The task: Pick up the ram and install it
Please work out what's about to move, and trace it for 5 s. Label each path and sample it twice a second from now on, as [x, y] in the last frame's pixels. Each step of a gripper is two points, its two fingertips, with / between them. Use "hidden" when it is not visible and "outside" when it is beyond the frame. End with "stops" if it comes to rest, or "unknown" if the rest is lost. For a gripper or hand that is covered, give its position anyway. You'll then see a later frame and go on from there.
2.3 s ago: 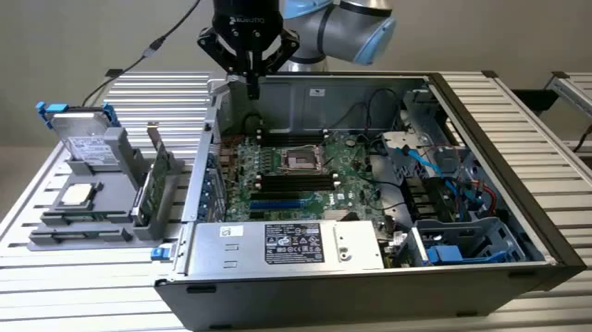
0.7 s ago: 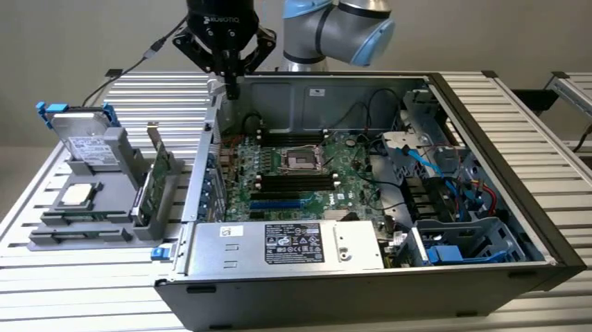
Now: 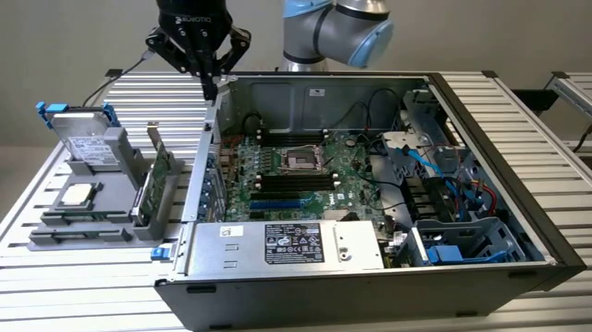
gripper: [210, 95]/[209, 95] [194, 95]/[194, 95] [178, 95]/[178, 95] [162, 95]/[161, 95] [145, 97]/[145, 97] [128, 99]/[128, 99] [110, 101]/[110, 101] [93, 105]/[93, 105] [79, 113]/[79, 113] [67, 122]/[67, 122] [52, 130]/[52, 130]

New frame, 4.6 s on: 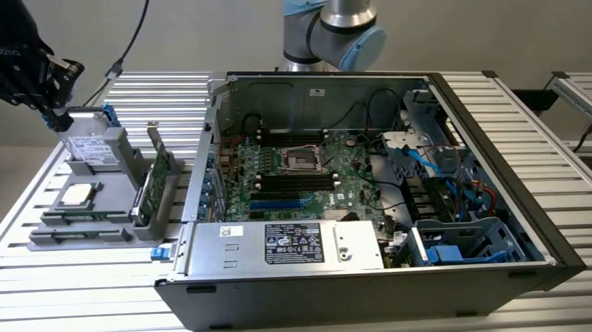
gripper: [65, 124]/[64, 124] [49, 131]/[49, 131] [39, 133]/[39, 133] [39, 133]/[39, 133] [39, 133]/[39, 133] [39, 133]/[39, 133] [37, 133]/[37, 133] stops

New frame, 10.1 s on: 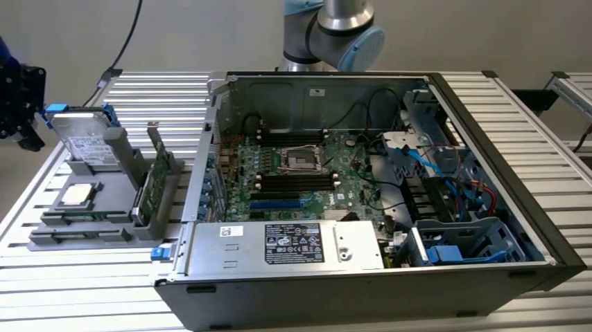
gripper: [32, 146]/[32, 146] [34, 148]/[34, 148] [36, 151]/[36, 151] [38, 154]/[38, 154] [39, 157]/[39, 157] [42, 153]/[37, 161] [44, 156]/[36, 169] [45, 165]/[36, 179] [45, 174]/[37, 189] [48, 180]/[40, 194] [58, 184]/[51, 199]

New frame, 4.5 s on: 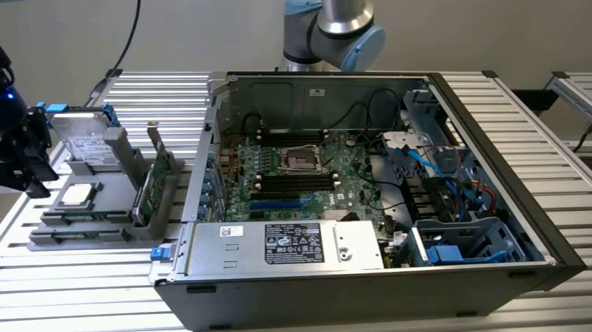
gripper: [48, 180]/[40, 194] [58, 184]/[51, 199] [64, 189]/[57, 204] [64, 197]/[57, 212] [65, 205]/[58, 220] [66, 212]/[59, 227] [68, 217]/[62, 233] [71, 220]/[65, 236] [75, 223]/[69, 239] [80, 225]/[74, 240] [85, 226]/[79, 241]

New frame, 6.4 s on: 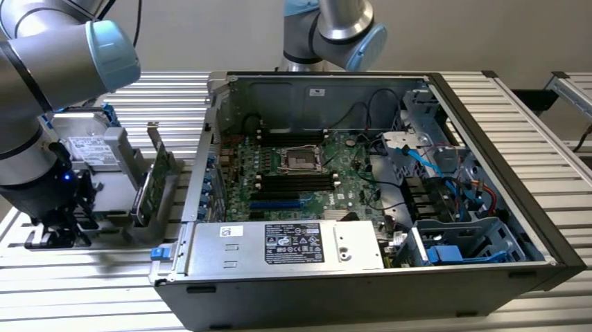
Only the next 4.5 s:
green RAM stick: [80, 235] [80, 235] [80, 236] [80, 237] [78, 235] [77, 233] [76, 231] [74, 229] [67, 223] [59, 216]
gripper: [89, 229]/[82, 244] [89, 229]/[82, 244] [88, 232]/[84, 241] [86, 235]/[86, 237] [86, 235]/[86, 237] [86, 235]/[86, 237] [84, 233]/[83, 235] [80, 227]/[79, 230] [73, 220]/[72, 222] [68, 212]/[67, 214]

